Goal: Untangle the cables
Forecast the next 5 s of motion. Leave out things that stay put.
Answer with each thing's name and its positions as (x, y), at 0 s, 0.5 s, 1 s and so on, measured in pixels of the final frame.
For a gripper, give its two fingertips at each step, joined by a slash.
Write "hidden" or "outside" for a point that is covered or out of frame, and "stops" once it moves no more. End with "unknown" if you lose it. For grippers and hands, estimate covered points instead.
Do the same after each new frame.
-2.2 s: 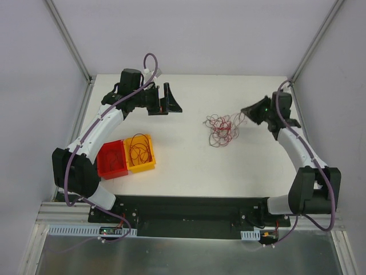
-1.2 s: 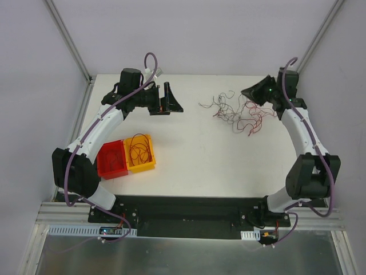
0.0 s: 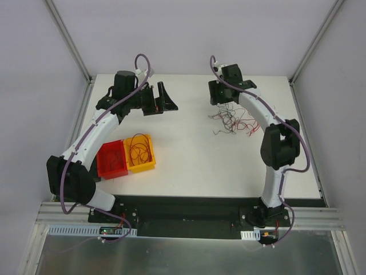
thin black cable: (230, 122) (230, 122) (230, 122) (230, 122) (231, 122) (231, 121) (231, 121) (231, 121) (231, 121) (243, 99) (257, 80)
robot's right gripper: (212, 103)/(221, 101) (208, 128)/(215, 126) (213, 131)/(221, 136) (220, 127)/(222, 128) (226, 129)/(229, 131) (233, 133)/(237, 138) (233, 130)/(236, 135) (235, 129)/(238, 134) (232, 130)/(232, 130) (263, 67)/(263, 67) (272, 47)/(272, 47)

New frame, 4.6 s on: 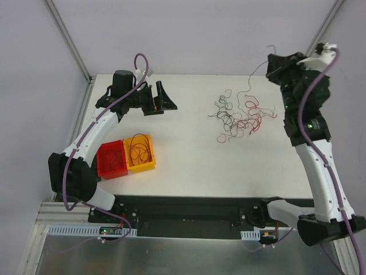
thin black cable: (245, 96) (259, 77) (258, 59) (209, 85) (191, 116) (187, 140) (188, 145) (187, 146) (190, 146) (194, 146) (153, 109)
robot's left gripper: (165, 111)/(177, 106) (165, 111)/(177, 106) (165, 111)/(177, 106) (155, 105)/(169, 101) (133, 100)/(151, 96) (169, 137)/(185, 138) (179, 144)/(196, 147) (190, 140)/(204, 150) (194, 146)/(202, 154) (191, 150)/(191, 150) (145, 123)/(146, 123)
robot's right gripper: (271, 56)/(271, 56) (269, 46)/(269, 46) outside (239, 13)/(239, 13) (203, 99)/(203, 99) (201, 138)/(201, 138) (208, 138)/(217, 139) (223, 135)/(231, 138) stops

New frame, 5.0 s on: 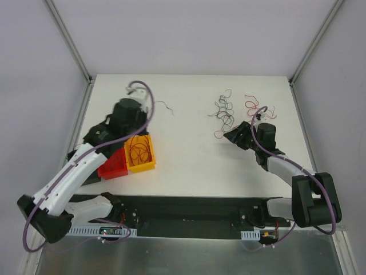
thin black cable: (153, 109) hidden hidden hidden hidden hidden (86, 164) (86, 164) (86, 164) (89, 165) hidden
black bin: (84, 166) (84, 166) (84, 166) (85, 166) (89, 166) (90, 167) (91, 169) (91, 170) (91, 170) (90, 170) (87, 171)
robot's left gripper: (147, 123)/(148, 124) (89, 141)/(89, 140) (86, 137)/(87, 137) (86, 154)/(87, 153) (95, 171)/(95, 171) (82, 168)/(88, 149) (67, 179)/(73, 157) (72, 194)/(73, 176) (76, 175)/(76, 175) (94, 172)/(95, 169) (85, 160)/(92, 139)
robot's right gripper: (225, 134)/(231, 138) (222, 136)/(228, 140) (221, 136)/(227, 141) (221, 137)/(226, 141) (220, 139)/(225, 143) stops

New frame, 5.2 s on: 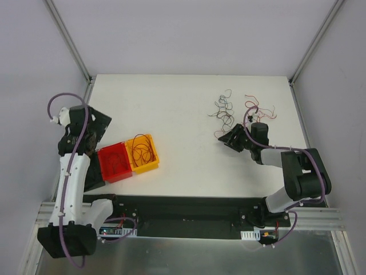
red cable: (247, 124) (247, 124) (247, 124) (247, 124) (251, 118) stops
thin black cable: (224, 110) (224, 110) (224, 110) (227, 109) (261, 57) (252, 77) (229, 120) (222, 129) (237, 97) (247, 97) (218, 108)
thin black cable: (225, 113) (225, 113) (225, 113) (227, 113) (256, 68) (248, 88) (228, 128) (219, 144) (233, 141) (240, 140) (241, 139)
robot's left gripper: (96, 139)/(108, 120) (166, 113)/(184, 112) (168, 118)/(184, 122) (170, 122)/(186, 125) (170, 121)/(184, 122) (172, 120)/(186, 122) (184, 124)/(193, 125) (207, 130)/(219, 127) (218, 127)/(229, 124) (197, 121)/(205, 118) (166, 95)/(179, 94)
robot's right gripper: (219, 138)/(225, 142) (231, 123)/(240, 126) (229, 109)/(237, 113) (234, 113)/(235, 113) (272, 48)/(272, 48) (256, 71)/(256, 71) (237, 104)/(237, 104) (231, 120)/(231, 120) (242, 105)/(242, 105) (297, 50)/(297, 50) (233, 95)/(233, 95)

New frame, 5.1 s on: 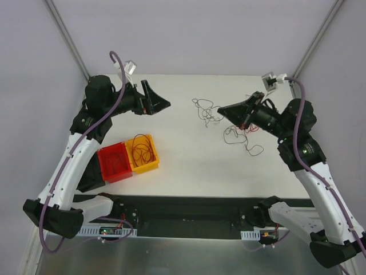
thin black cable: (206, 111) (197, 128) (187, 146) (179, 161) (181, 163) (182, 164) (182, 163) (183, 164) (184, 162) (175, 147) (112, 140)
robot's left gripper: (157, 102)/(171, 103) (158, 132)/(171, 132) (166, 147)/(181, 147) (167, 147)/(186, 148) (172, 155)/(191, 157) (173, 151)/(192, 155) (164, 150)/(183, 150) (179, 159)/(196, 157) (187, 158)/(199, 158) (186, 150)/(187, 150) (97, 120)/(98, 120)
robot's right gripper: (219, 109)/(219, 109) (207, 134)/(207, 134) (196, 148)/(199, 148) (215, 144)/(225, 145) (218, 145)/(227, 146) stops

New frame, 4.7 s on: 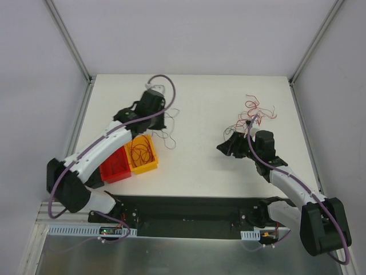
thin black cable: (164, 128) (67, 150) hidden (97, 165) (98, 165) stops
yellow bin: (141, 154) (141, 154) (141, 154) (149, 153) (155, 153) stops
red bin: (114, 163) (114, 163) (114, 163) (122, 161) (128, 160) stops
black bin: (86, 171) (86, 171) (86, 171) (94, 169) (100, 167) stops
robot's left gripper: (161, 123)/(162, 123) (76, 138)/(77, 137) (67, 150)/(68, 150) (99, 160)/(100, 160) (103, 166)/(104, 164) (87, 159)/(100, 141) (80, 187)/(89, 165) (93, 168)/(93, 167) (91, 176)/(99, 163) (106, 145)/(121, 128) (100, 156)/(107, 147)

